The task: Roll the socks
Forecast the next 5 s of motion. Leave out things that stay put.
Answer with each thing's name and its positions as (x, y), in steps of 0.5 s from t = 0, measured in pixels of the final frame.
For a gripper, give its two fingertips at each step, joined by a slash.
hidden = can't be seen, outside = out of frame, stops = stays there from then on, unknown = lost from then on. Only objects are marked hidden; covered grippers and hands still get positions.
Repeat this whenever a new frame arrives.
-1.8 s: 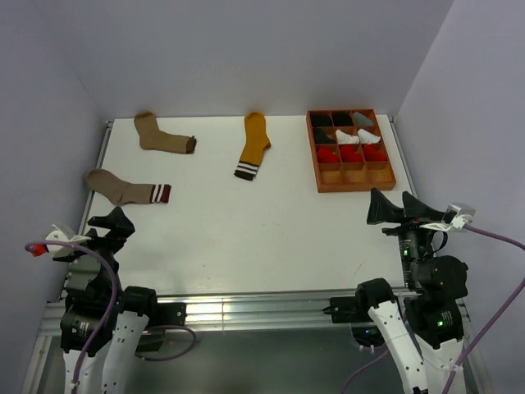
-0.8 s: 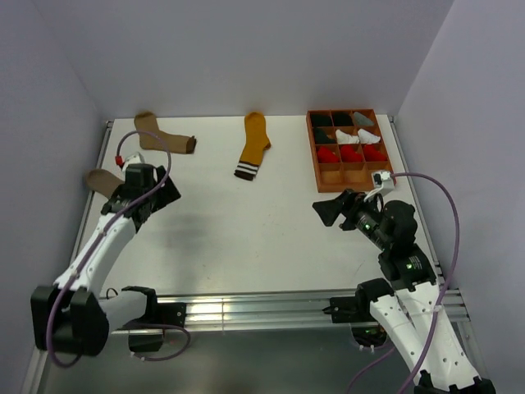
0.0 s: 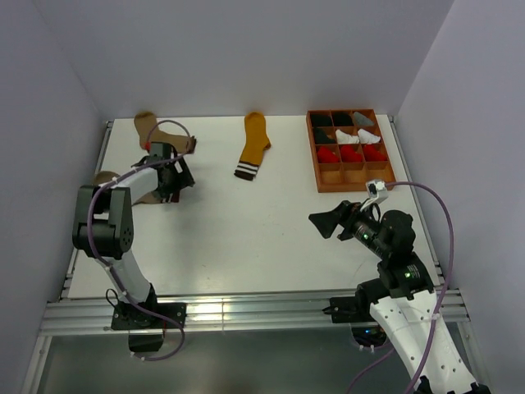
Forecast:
brown sock with striped cuff: (134, 190) (201, 208) (202, 209) (207, 209) (217, 210) (222, 210) (223, 209) (224, 210) (225, 212) (226, 214) (227, 217)
robot's left gripper: (170, 196)/(192, 186) (230, 224)/(254, 224) (229, 230)/(245, 236) (236, 228)/(251, 234) (265, 219)/(279, 227) (262, 216)/(275, 223) (260, 225)/(271, 231) (261, 227)/(269, 231) (267, 230)/(267, 230) (260, 236)/(260, 236) (259, 240)/(259, 240)
robot's right gripper: (310, 215)/(328, 213) (310, 216)/(328, 214) (311, 219)/(329, 218) (311, 221)/(329, 219) (313, 221)/(331, 220) (317, 219)/(335, 219) (317, 219)/(335, 219) (317, 219)/(335, 220) (314, 219)/(330, 219) (306, 211)/(320, 216) (278, 223)/(289, 226)

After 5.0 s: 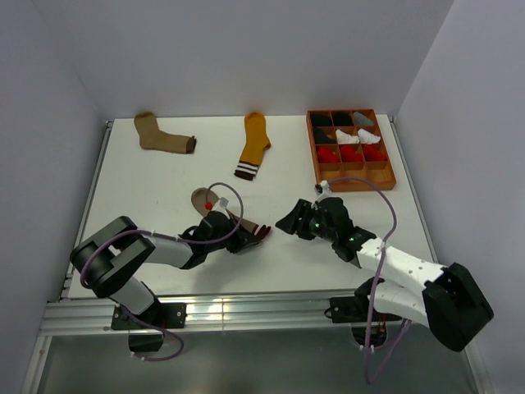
robot's right gripper: (277, 223)/(287, 227) (270, 236)/(275, 238) (266, 232)/(269, 234) (263, 231)/(265, 232) (260, 228)/(260, 228) (258, 229)/(258, 229) (258, 228)/(258, 228) (258, 231)/(261, 232) (262, 230)/(266, 233) (258, 229)/(262, 231) (255, 228)/(259, 231)

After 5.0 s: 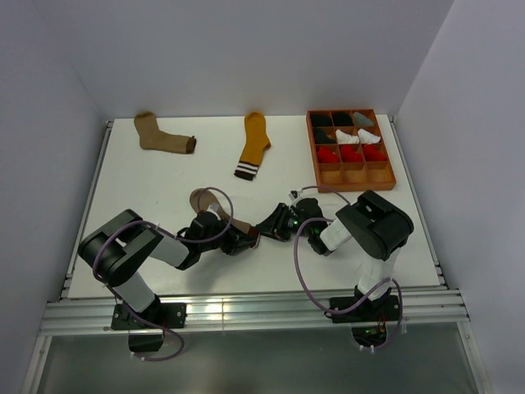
robot's left gripper: (256, 240)/(256, 240) (255, 240)/(255, 240) (252, 242)/(255, 239) (255, 231)/(267, 230) (250, 235)/(263, 239) (259, 234)/(271, 239) (261, 239)/(265, 240) (258, 240)/(258, 240) (250, 242)/(250, 242) (247, 245)/(247, 245) (247, 245)/(247, 245)
robot's right gripper: (255, 228)/(259, 231) (254, 230)/(256, 232) (259, 232)/(259, 232) (261, 228)/(261, 228) (265, 230)/(265, 230) (264, 231)/(264, 231) (264, 231)/(264, 231) (258, 226)/(265, 229) (262, 219)/(272, 225) (252, 229)/(260, 234) (249, 234)/(253, 237)

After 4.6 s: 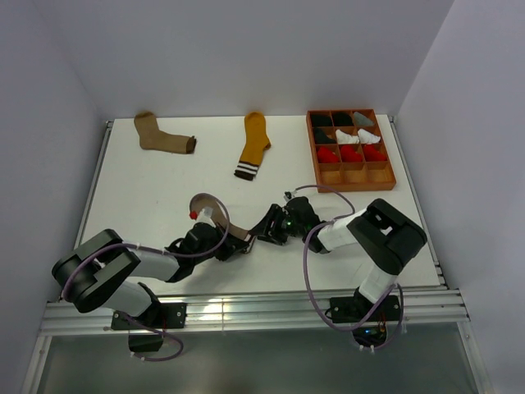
robot's left gripper: (247, 244)/(247, 244) (247, 245)/(247, 245) (242, 241)/(254, 234) (245, 237)/(263, 238) (245, 239)/(258, 242) (253, 244)/(253, 244) (240, 244)/(240, 244) (240, 249)/(240, 249) (237, 250)/(237, 250) (238, 250)/(238, 250) (236, 246)/(244, 238)
robot's right gripper: (250, 231)/(258, 236) (250, 236)/(251, 236) (252, 228)/(252, 228) (257, 233)/(257, 233) (256, 234)/(256, 234) (254, 235)/(254, 235) (247, 230)/(255, 233) (245, 233)/(253, 237) (242, 237)/(249, 240) (241, 239)/(244, 241) (243, 233)/(243, 233)

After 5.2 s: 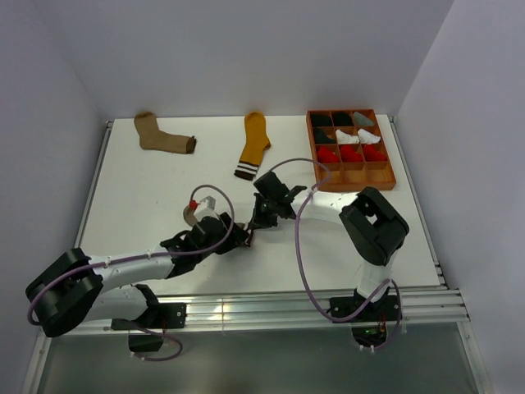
brown sock with striped cuff: (215, 228) (219, 226) (219, 226) (219, 226) (220, 227) (221, 229) (222, 230) (223, 229) stops
robot's left gripper: (236, 239)/(248, 234) (248, 240)/(262, 241) (250, 240)/(257, 241) (251, 241)/(251, 241) (245, 244)/(245, 244) (244, 245)/(244, 245) (244, 245)/(244, 245) (238, 240)/(244, 236) (244, 236)/(261, 235) (249, 240)/(262, 241) (254, 241)/(254, 241)

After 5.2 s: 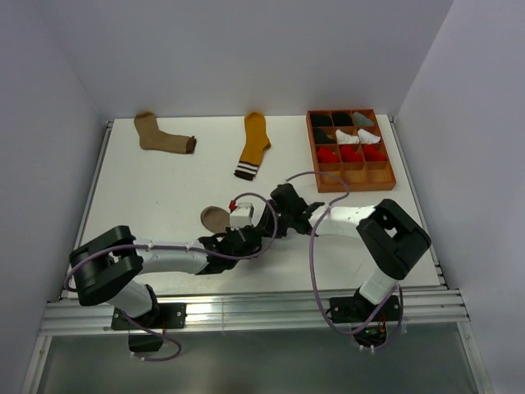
robot's left gripper: (253, 242)/(253, 242) (250, 241)/(250, 241) (250, 242)/(250, 242) (246, 240)/(253, 237) (247, 232)/(263, 232) (247, 236)/(260, 238) (255, 238)/(255, 238) (254, 238)/(254, 238) (252, 235)/(252, 235) (250, 236)/(250, 236) (240, 234)/(247, 231)
robot's right gripper: (255, 231)/(261, 233) (253, 228)/(262, 233) (252, 230)/(257, 232) (254, 228)/(256, 229) (253, 228)/(255, 228) (254, 229)/(256, 229) (253, 229)/(255, 229) (256, 224)/(265, 229) (254, 228)/(261, 233) (250, 226)/(256, 231) (252, 223)/(252, 223)

